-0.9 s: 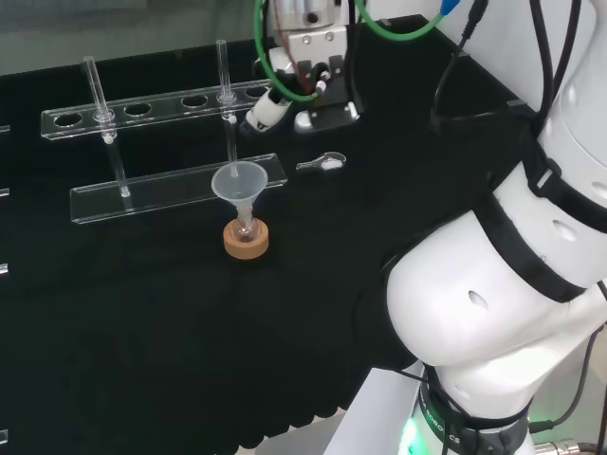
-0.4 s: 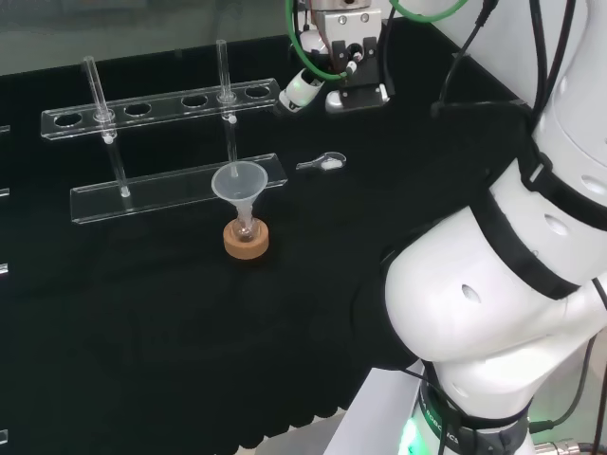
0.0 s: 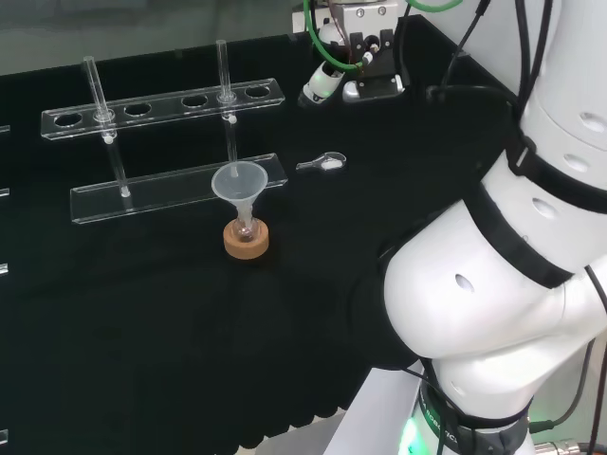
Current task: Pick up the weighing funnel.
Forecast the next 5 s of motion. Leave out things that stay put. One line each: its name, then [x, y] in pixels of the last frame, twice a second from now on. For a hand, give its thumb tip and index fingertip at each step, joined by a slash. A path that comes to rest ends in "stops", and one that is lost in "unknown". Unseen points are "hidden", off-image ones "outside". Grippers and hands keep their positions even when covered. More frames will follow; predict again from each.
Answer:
white and black robot hand: [303, 102]/[348, 101] [318, 108]/[357, 105] [321, 122]/[358, 118] [324, 136]/[359, 130] [327, 149]/[361, 142] [327, 162]/[362, 152] [329, 167]/[363, 158] [329, 169]/[359, 162] [329, 171]/[356, 165] stops

